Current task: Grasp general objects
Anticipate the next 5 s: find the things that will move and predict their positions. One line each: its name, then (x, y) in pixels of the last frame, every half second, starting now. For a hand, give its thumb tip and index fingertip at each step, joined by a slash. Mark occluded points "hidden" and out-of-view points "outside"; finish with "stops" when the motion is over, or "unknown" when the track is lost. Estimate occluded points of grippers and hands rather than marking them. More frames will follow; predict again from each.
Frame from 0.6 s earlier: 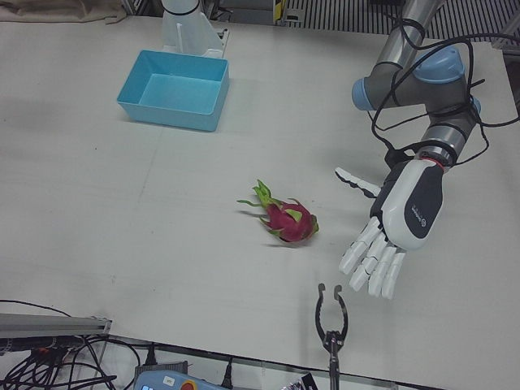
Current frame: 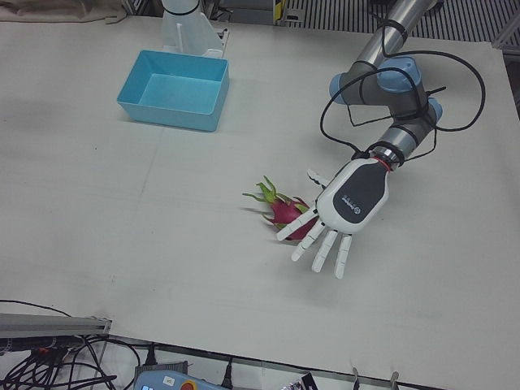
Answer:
pink dragon fruit: (291, 215) (291, 215) (291, 215) (291, 215) (291, 215) (289, 214) (269, 205) (237, 174) (200, 134) (162, 94) (157, 77)
white five-fingered robot hand: (309, 171)/(279, 238) (305, 179)/(273, 241) (301, 186)/(268, 244) (300, 190)/(271, 244) (301, 190)/(279, 242) (299, 191)/(284, 239) (283, 188)/(264, 231) (253, 160)/(229, 200) (217, 121)/(189, 159) (180, 81)/(148, 119) (175, 63)/(143, 101)

